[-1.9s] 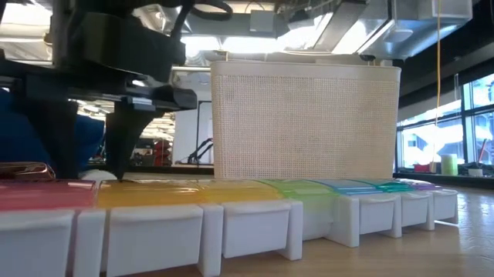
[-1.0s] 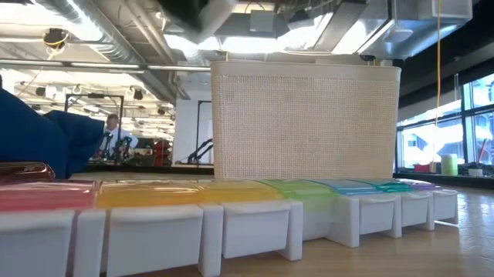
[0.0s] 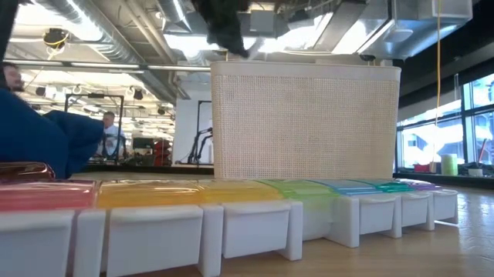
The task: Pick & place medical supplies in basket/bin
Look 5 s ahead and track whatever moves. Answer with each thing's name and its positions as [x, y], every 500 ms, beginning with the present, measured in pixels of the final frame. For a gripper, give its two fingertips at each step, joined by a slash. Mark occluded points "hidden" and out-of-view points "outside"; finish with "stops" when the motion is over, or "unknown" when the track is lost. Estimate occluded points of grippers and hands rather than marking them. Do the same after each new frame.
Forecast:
white woven basket: [306, 121] [303, 121] [298, 121] [296, 119] [277, 118] [265, 118] stops
robot's left gripper: [246, 59]/[247, 58] [242, 118]/[243, 117] [239, 122]/[241, 123] [239, 122]/[242, 123] [248, 76]/[251, 76] [238, 22]/[240, 20] outside [84, 12]/[84, 12] [21, 87]/[21, 87] outside outside

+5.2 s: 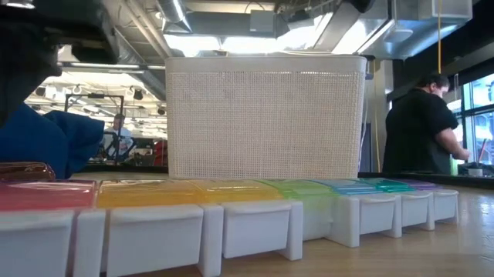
amber bottle with white cap: [22, 175] [19, 176] [19, 168] [182, 65] [225, 38] [241, 23] [247, 25] [249, 27] [239, 9] hidden hidden
robot's left gripper: outside outside [59, 188]/[1, 198] [234, 45]/[232, 41] [259, 16]/[261, 16] [268, 2]/[271, 5] [276, 2]/[280, 5] [274, 3]/[280, 7] outside outside outside
robot's right gripper: outside outside outside outside outside outside/[278, 21] outside/[274, 26] [262, 2]/[268, 16] outside/[263, 7] [256, 35]/[261, 41] [233, 107]/[238, 112]

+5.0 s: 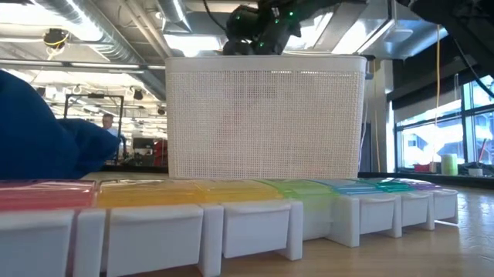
white woven basket: [265, 118] [249, 115] stops
blue cloth: [44, 135] [44, 135] [44, 135] [44, 135] [44, 135] [44, 135] [44, 135] [44, 135] [44, 135] [46, 134] [63, 129]
robot's right gripper: [233, 107]/[238, 112] [233, 132]/[238, 135] [232, 130]/[239, 135] [229, 125]/[240, 135] [224, 70]/[237, 83] outside/[256, 12] outside outside outside/[262, 3] stops

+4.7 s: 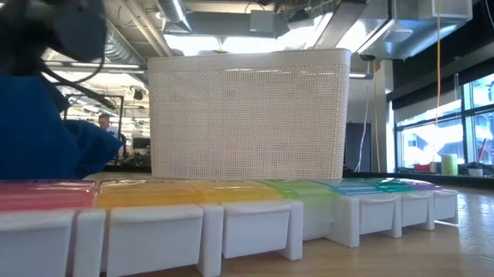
white woven basket: [249, 115] [256, 117] [261, 118] stops
blue cloth: [46, 134] [74, 126] [95, 120] stops
robot's left gripper: outside [70, 159]/[70, 160] [153, 172]/[153, 172] [154, 125]/[154, 125] [129, 111]/[128, 108] [141, 127]/[147, 116] [140, 156]/[146, 150] [137, 160]/[137, 160] [133, 171]/[134, 170] [129, 171]/[129, 171] [122, 174]/[122, 174]
robot's right gripper: outside/[264, 3] outside/[263, 3] outside/[272, 19] [217, 38]/[244, 80] [214, 65]/[242, 109] [226, 97]/[250, 135] [218, 130]/[245, 166] [212, 131]/[236, 167] [186, 141]/[211, 179] [186, 145]/[212, 184] [186, 147]/[212, 185]

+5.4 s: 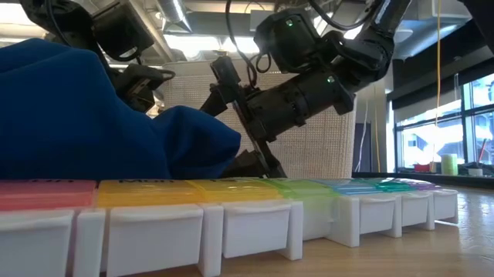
translucent plastic packet: hidden hidden hidden hidden [142, 26] [170, 8] [234, 17] [252, 49] hidden hidden hidden
robot's left gripper: [126, 173]/[126, 173] [131, 172]/[131, 171] [139, 161]/[144, 157] [129, 129]/[135, 123] [136, 86]/[141, 77] outside outside [132, 45]/[133, 38] [129, 53]/[132, 48] stops
robot's right gripper: [181, 138]/[205, 177] [181, 137]/[197, 164] [183, 142]/[192, 157] [179, 123]/[187, 138] outside/[163, 14] outside [250, 3]/[252, 5] [266, 73]/[267, 72] [265, 116]/[263, 114] [262, 135]/[259, 131] [267, 127]/[262, 118]

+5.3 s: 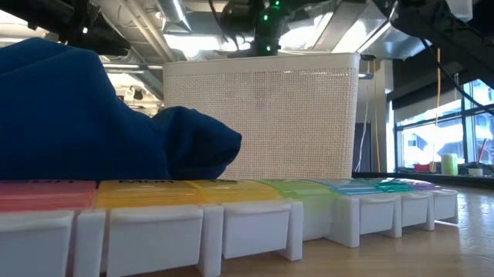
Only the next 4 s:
robot's right gripper: [259, 110]/[255, 103] [237, 115]/[232, 112] [236, 140]/[231, 132] [230, 131]/[232, 121] [216, 24]/[218, 36] outside [334, 11]/[296, 41] [366, 103]/[326, 130] [341, 61]/[295, 107]

